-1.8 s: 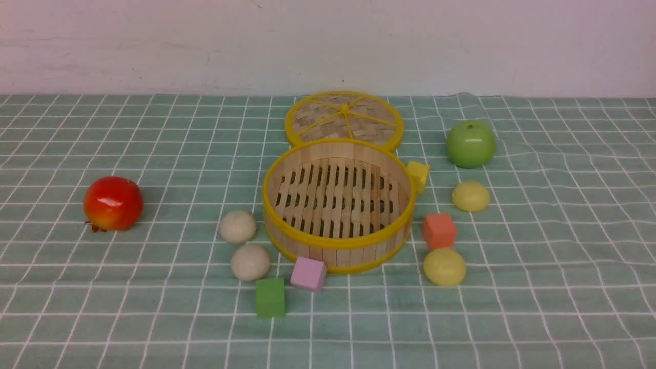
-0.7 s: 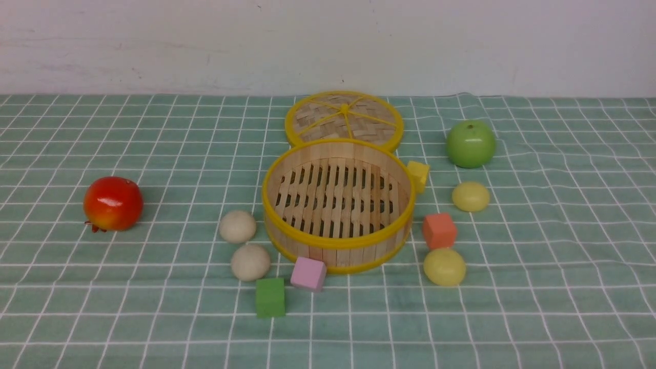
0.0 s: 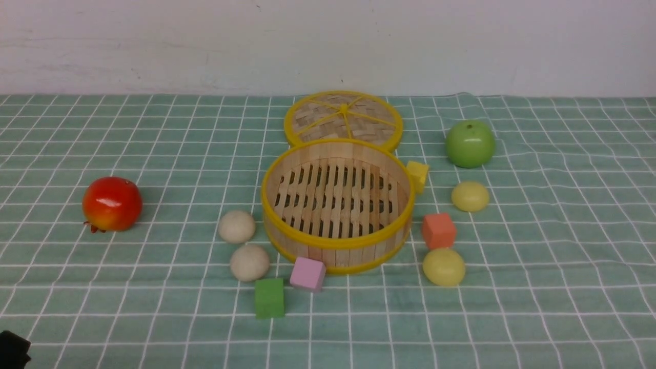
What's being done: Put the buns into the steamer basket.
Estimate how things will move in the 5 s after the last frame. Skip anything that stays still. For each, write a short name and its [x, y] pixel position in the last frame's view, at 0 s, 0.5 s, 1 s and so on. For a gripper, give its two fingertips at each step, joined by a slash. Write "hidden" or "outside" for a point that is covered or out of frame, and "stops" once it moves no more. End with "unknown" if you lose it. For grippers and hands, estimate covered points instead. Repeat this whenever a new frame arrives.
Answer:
white bun: [250, 262] [250, 262] [250, 262] [250, 262] [250, 262] [250, 262] [250, 262] [250, 264] [247, 264] [286, 209] [325, 204]
robot's left gripper: outside [47, 321]/[47, 321] [220, 279]/[220, 279] [243, 229]/[243, 229] [249, 230]/[267, 232] [248, 240]/[266, 242] [241, 225]/[260, 228] [245, 250]/[263, 253] [250, 250]/[252, 250] [261, 177]/[262, 177] [320, 193]/[320, 193]

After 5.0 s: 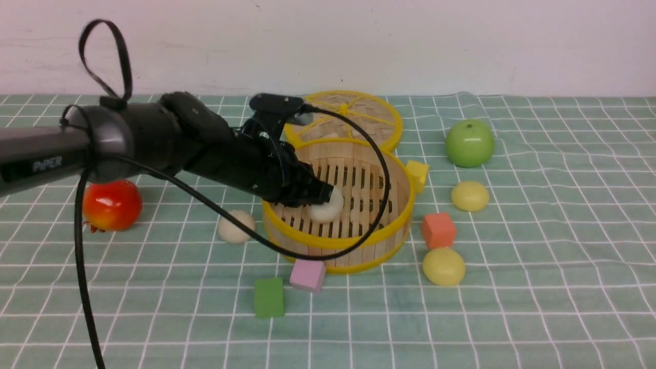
white bun: [325, 204] [321, 221] stops
white bun: [237, 227] [237, 227] [237, 227] [237, 227] [237, 227] [236, 227] [251, 197] [284, 168] [298, 194] stops
robot's left gripper: [320, 193]/[320, 193] [290, 182]/[315, 186] [234, 197]/[238, 198] [220, 202]/[241, 202] [226, 203]/[246, 204] [228, 216]/[248, 216] [234, 213]/[234, 213] [301, 156]/[301, 156] [289, 171]/[306, 175] [266, 76]/[266, 76] [116, 253]/[116, 253]

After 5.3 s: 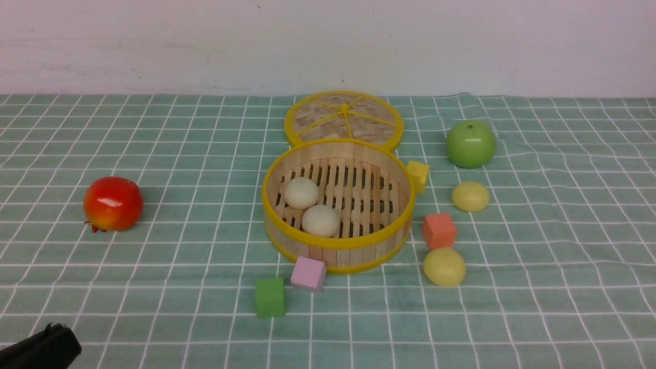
yellow bun: [444, 266] [444, 266] [444, 266] [444, 266] [444, 266] [444, 266] [444, 268] [444, 271] [385, 217] [366, 213] [366, 207]
robot's left gripper: [45, 325]/[45, 325] [72, 366]/[72, 366] stops
robot's right gripper: outside outside outside outside [588, 300]/[593, 300] [458, 244]/[471, 241] [431, 253]/[450, 249] [437, 260]/[441, 259] [377, 188]/[378, 188] [356, 206]/[365, 203] [384, 142]/[418, 128]

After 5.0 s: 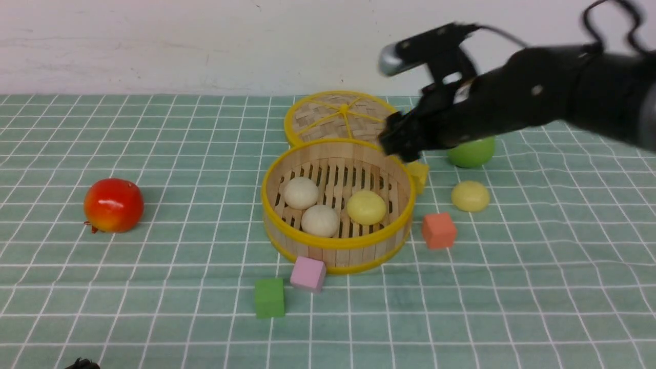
yellow bun: [470, 196] [470, 196] [470, 196] [470, 198] [460, 175] [403, 152] [347, 169] [344, 177] stops
robot's right gripper: [384, 142]/[418, 128] [457, 172]/[473, 170] [461, 182]/[477, 180] [459, 195]/[473, 193] [479, 185]/[479, 185] [385, 132]/[385, 132] [339, 177]/[357, 168] [419, 142]/[449, 128] [597, 221]/[603, 220] outside outside

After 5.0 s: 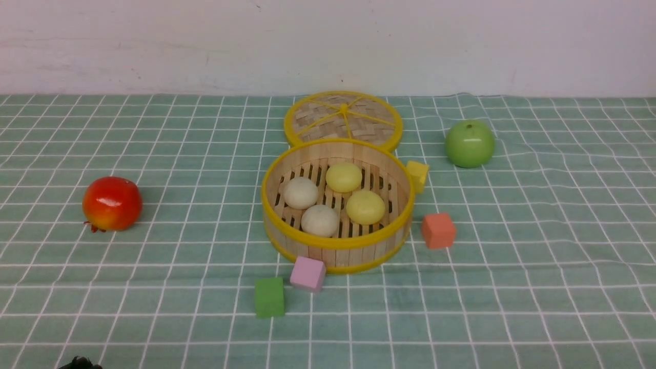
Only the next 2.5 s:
robot's left gripper: [68, 364]/outside [69, 367]/outside [69, 367]/outside [36, 332]/[50, 338] outside outside

